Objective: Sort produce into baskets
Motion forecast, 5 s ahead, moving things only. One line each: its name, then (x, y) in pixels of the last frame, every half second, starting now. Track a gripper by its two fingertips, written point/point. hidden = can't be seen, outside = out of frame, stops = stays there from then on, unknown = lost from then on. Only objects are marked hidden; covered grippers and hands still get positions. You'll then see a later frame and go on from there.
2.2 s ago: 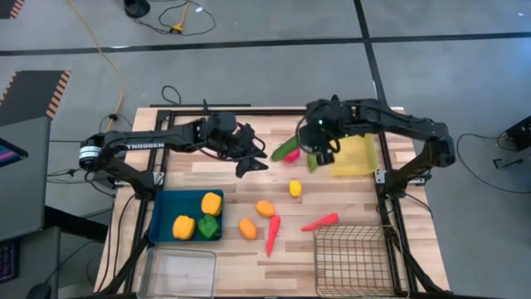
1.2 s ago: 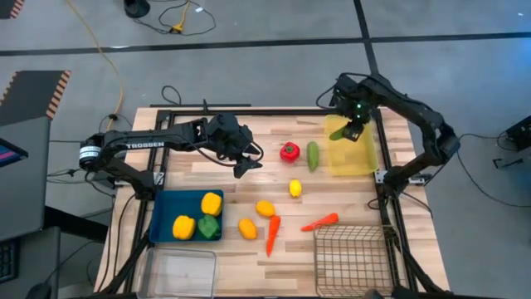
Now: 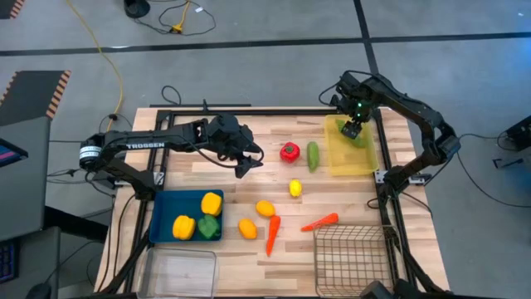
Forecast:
short green cucumber: (313, 156) (313, 156) (313, 156) (313, 156) (313, 156) (313, 156) (311, 157) (309, 162) (306, 164) stops
robot's right gripper: (353, 131)/(360, 122) (335, 127)/(341, 117) (310, 137)/(317, 128) (310, 146)/(318, 139) (311, 154)/(319, 146) (312, 159)/(318, 150) (310, 159)/(316, 152) (306, 167)/(312, 160) (306, 168)/(311, 160) (305, 169)/(313, 159) (299, 167)/(310, 157)

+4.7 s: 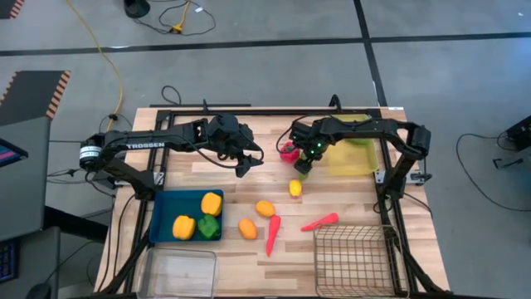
short green cucumber: (304, 164) (304, 164) (307, 165) (311, 164) (318, 157) (336, 148) (344, 145) stops
robot's left gripper: (260, 151)/(263, 163) (260, 151)/(263, 163) (260, 151)/(263, 163) (260, 151)/(263, 163) (260, 151)/(263, 163) (259, 147)/(263, 159) (259, 146)/(263, 158) (258, 140)/(264, 152) (256, 135)/(263, 146) (257, 135)/(265, 152) (270, 144)/(279, 160)
robot's right gripper: (302, 169)/(312, 158) (299, 166)/(310, 157) (301, 165)/(312, 157) (304, 167)/(311, 160) (309, 158)/(315, 152) (331, 143)/(339, 136) (344, 146)/(352, 140) stops

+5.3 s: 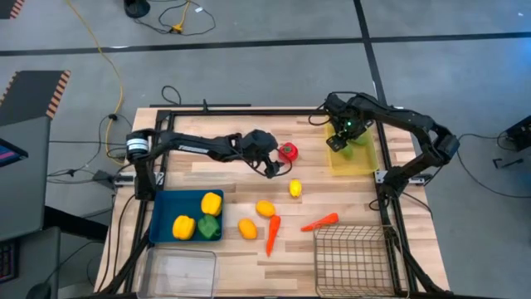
red bell pepper: (288, 153) (288, 153) (288, 153) (287, 152) (277, 152) (240, 162) (205, 188) (194, 195) (188, 201) hidden hidden
robot's left gripper: (276, 147)/(284, 163) (278, 143)/(287, 159) (284, 142)/(293, 157) (289, 144)/(297, 158) (283, 142)/(290, 155) (241, 154)/(248, 169) (206, 185)/(215, 197) (186, 189)/(196, 201) (188, 191)/(197, 204) (186, 191)/(197, 208) (185, 193)/(196, 211)
robot's right gripper: (342, 146)/(353, 138) (340, 144)/(350, 137) (339, 144)/(350, 137) (339, 145)/(349, 137) (339, 145)/(349, 137) (338, 145)/(348, 137) (337, 144)/(347, 136) (337, 144)/(347, 136) (337, 144)/(347, 136) (337, 144)/(347, 136) (330, 132)/(341, 124)

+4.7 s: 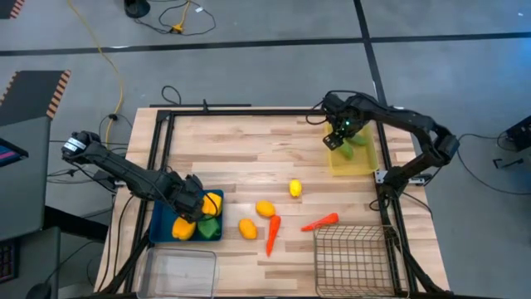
yellow lemon: (295, 188) (295, 188) (295, 188) (295, 188) (295, 188) hidden hidden hidden hidden (296, 183) (305, 196)
robot's left gripper: (186, 191)/(197, 209) (186, 193)/(197, 211) (187, 194)/(198, 211) (187, 194)/(198, 211) (187, 194)/(198, 211) (187, 194)/(198, 211) (188, 193)/(199, 210) (189, 192)/(200, 209) (190, 192)/(202, 209) (196, 191)/(207, 209) (217, 187)/(227, 206)
robot's right gripper: (337, 143)/(348, 135) (322, 136)/(332, 128) (296, 159)/(303, 148) (295, 178)/(300, 166) (297, 181)/(307, 173) (295, 184)/(305, 176) (292, 188)/(303, 181) (291, 190)/(301, 183) (293, 189)/(299, 185) (294, 189)/(299, 184) (298, 196)/(301, 190)

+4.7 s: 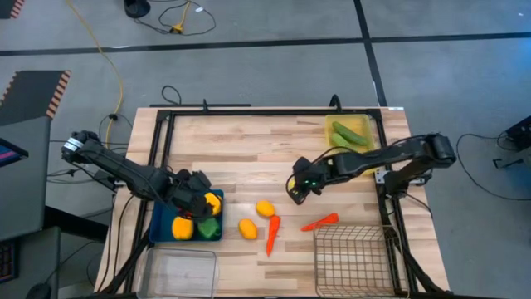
yellow lemon: (296, 183) (312, 207) (328, 232) (341, 252) (343, 256) stops
orange carrot: (273, 233) (273, 233) (273, 233) (273, 233) (272, 233) (272, 233) (272, 233) (270, 233) (265, 229) (245, 246) (199, 267)
robot's left gripper: (202, 189)/(213, 207) (227, 188)/(237, 207) (254, 211)/(263, 228) (267, 226)/(281, 243) (263, 226)/(279, 240) (264, 218)/(281, 231) (267, 224)/(283, 237) (271, 227)/(277, 232) (269, 224)/(274, 230) (251, 236)/(255, 243) (201, 262)/(205, 269)
robot's right gripper: (294, 188)/(298, 183) (306, 208)/(308, 201) (334, 243)/(333, 234) (343, 255)/(341, 246) (344, 258)/(342, 244) (345, 257)/(343, 244) (338, 245)/(336, 232) (324, 227)/(324, 214) (322, 222)/(322, 209) stops

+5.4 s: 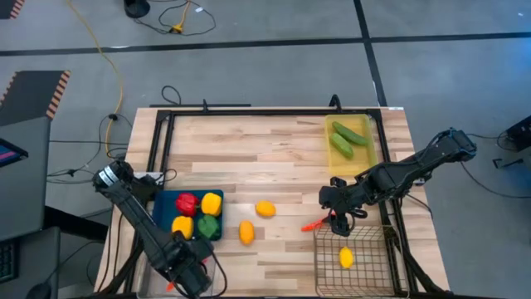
robot's left gripper: (191, 263)/(195, 271) (188, 261)/(195, 274) (190, 261)/(196, 275) (192, 258)/(199, 273) (202, 250)/(208, 264) (210, 241)/(215, 256) (213, 238)/(219, 252) stops
robot's right gripper: (322, 221)/(322, 208) (319, 214)/(318, 200) (323, 207)/(320, 194) (328, 210)/(325, 196) (327, 215)/(324, 198) (331, 215)/(326, 198) (335, 213)/(326, 199) (338, 217)/(328, 204) (339, 221)/(328, 208) (337, 219)/(325, 207) (338, 216)/(325, 205)

